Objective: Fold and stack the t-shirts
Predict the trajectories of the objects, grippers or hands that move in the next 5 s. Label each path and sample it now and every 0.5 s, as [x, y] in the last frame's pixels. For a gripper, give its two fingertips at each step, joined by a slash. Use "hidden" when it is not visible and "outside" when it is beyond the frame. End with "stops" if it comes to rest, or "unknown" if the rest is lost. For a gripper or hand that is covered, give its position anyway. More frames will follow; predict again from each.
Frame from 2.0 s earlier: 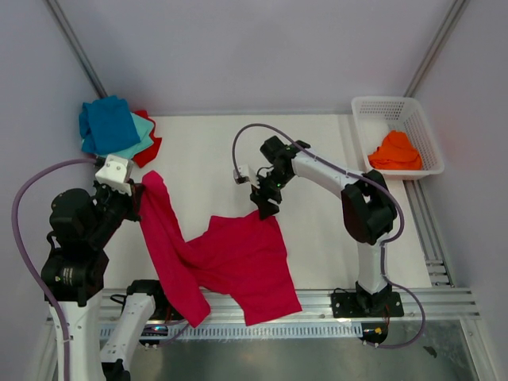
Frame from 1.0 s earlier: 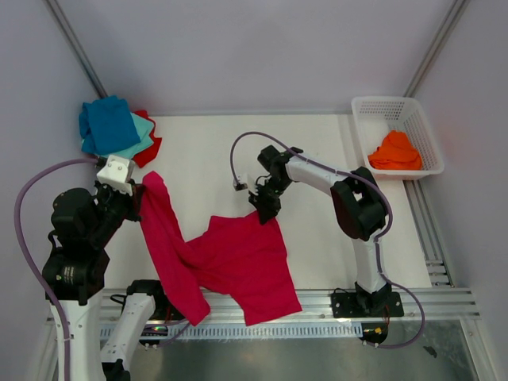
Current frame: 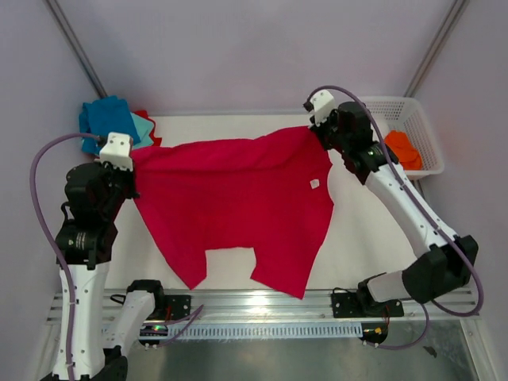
crimson t-shirt: [240, 202] [244, 188] [245, 172] [248, 151] [255, 142] [260, 164] [264, 193] [268, 222] [261, 213] [256, 206] [256, 202]
robot's left gripper: [134, 168]/[134, 168] [129, 147]/[129, 147] [116, 129]/[116, 129] [110, 102]/[110, 102] [110, 94]/[110, 94] [93, 102]/[93, 102] [88, 156]/[88, 156] [116, 164]/[116, 164] [144, 147]/[144, 147] [161, 147]/[161, 147] [170, 145]/[170, 145]
robot's right gripper: [318, 129]/[318, 129] [354, 117]/[354, 117] [372, 111]/[372, 111] [388, 91]/[388, 91] [413, 101]/[413, 101] [455, 115]/[455, 115] [483, 172]/[483, 172] [433, 173]/[433, 173] [376, 167]/[376, 167] [355, 156]/[355, 156] [345, 136]/[345, 136]

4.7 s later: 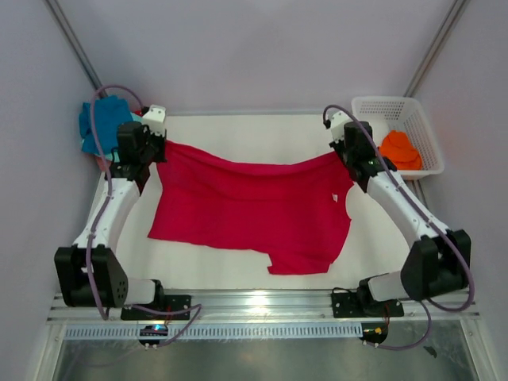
crimson t-shirt: [256, 206] [255, 197] [256, 182] [258, 177] [258, 177] [257, 179] [257, 184] [257, 191] [258, 193] stops
robot's left gripper: [163, 145]/[163, 145] [171, 134]/[171, 134] [180, 123]/[180, 123] [182, 123]/[182, 123] [183, 123]/[183, 123] [187, 139]/[187, 139] [186, 148]/[186, 148] [188, 150]/[188, 150] [177, 157]/[198, 164] [199, 140]/[217, 145] [192, 162]/[210, 167]
robot's right gripper: [352, 150]/[352, 150] [340, 130]/[340, 130] [339, 118]/[339, 118] [338, 119]/[338, 119] [337, 121]/[337, 121] [337, 141]/[337, 141] [336, 152]/[336, 152] [339, 179]/[339, 179] [336, 193]/[345, 182] [313, 173]/[322, 164] [309, 181]/[318, 172]

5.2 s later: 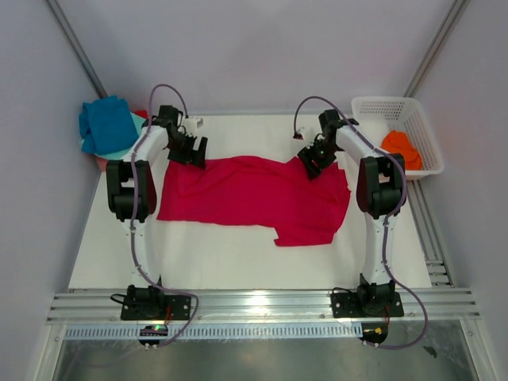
robot's left gripper: [187, 164]/[205, 168] [188, 164]/[206, 169] [188, 165]/[206, 169] [187, 168]/[205, 172] [187, 169]/[205, 172] [186, 169]/[203, 173] [176, 167]/[176, 167] [173, 168]/[184, 169] [178, 171]/[185, 172] stops
robot's right gripper: [309, 179]/[318, 170] [315, 165]/[327, 156] [322, 166]/[335, 157] [329, 166]/[342, 160] [332, 166]/[337, 164] [334, 168]/[334, 168] stops

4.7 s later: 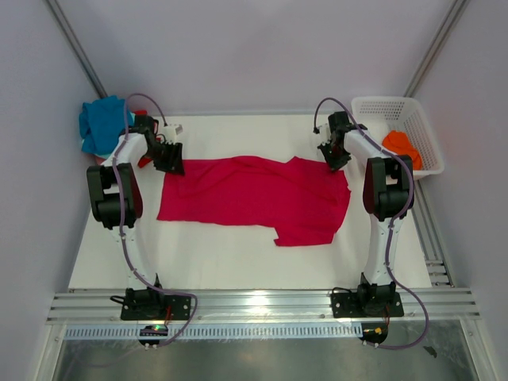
crimson t-shirt: [258, 195] [258, 195] [258, 195] [258, 195] [258, 194] [258, 187] [258, 180] [256, 167] stops
robot's left gripper: [177, 173]/[185, 174] [176, 175]/[184, 176] [178, 175]/[185, 176] [182, 176]/[183, 176] [183, 170]/[183, 170] [177, 136]/[177, 136] [172, 119]/[172, 119] [172, 104]/[172, 104] [178, 107]/[178, 107] [181, 116]/[181, 116] [183, 111]/[183, 111]
robot's right gripper: [333, 172]/[333, 172] [333, 172]/[333, 172] [333, 172]/[333, 172] [333, 172]/[333, 172] [332, 169]/[332, 169] [334, 138]/[334, 138] [337, 119]/[337, 119] [340, 91]/[340, 91] [336, 100]/[336, 100] [337, 98]/[337, 98] [337, 104]/[337, 104]

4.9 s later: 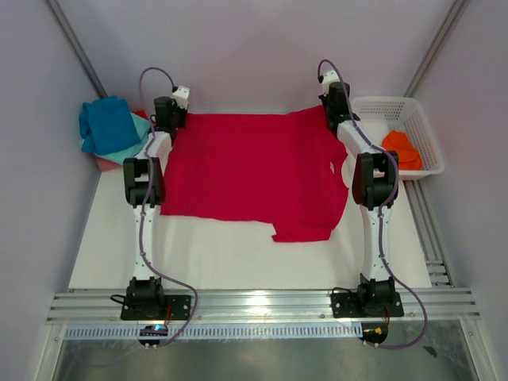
crimson t-shirt: [257, 171] [256, 165] [255, 161] [253, 163] [250, 166] [249, 173] [250, 179] stops
robot's left gripper: [183, 115]/[183, 115] [182, 107]/[182, 107] [174, 105]/[174, 105] [173, 114]/[173, 114] [171, 110]/[171, 110] [179, 119]/[179, 119] [173, 123]/[191, 132] [187, 140]/[202, 143] [186, 163]/[202, 163] [175, 166]/[192, 163] [171, 167]/[188, 163]
robot's right gripper: [336, 104]/[336, 104] [337, 104]/[337, 104] [341, 105]/[341, 105] [342, 106]/[342, 106] [340, 115]/[340, 115] [334, 134]/[334, 134] [326, 161]/[345, 147] [318, 167]/[336, 154] [312, 174]/[329, 161] [314, 180]/[331, 168] [312, 175]/[331, 162]

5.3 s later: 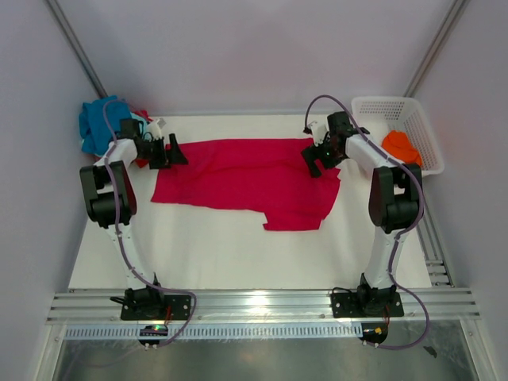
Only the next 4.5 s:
robot's left gripper: [172, 167]/[188, 163] [175, 168]/[189, 164] [184, 167]/[184, 167] [172, 161]/[172, 160] [161, 161]/[163, 160] [155, 163]/[174, 160] [150, 160]/[170, 161] [158, 189]/[177, 199] [153, 198]/[173, 210] [150, 195]/[171, 207]
robot's right gripper: [312, 176]/[330, 164] [310, 173]/[329, 161] [311, 177]/[329, 165] [312, 181]/[330, 169] [312, 181]/[330, 169] [314, 180]/[333, 167] [316, 166]/[336, 149] [324, 224]/[335, 201] [323, 235]/[333, 211] [314, 233]/[322, 210]

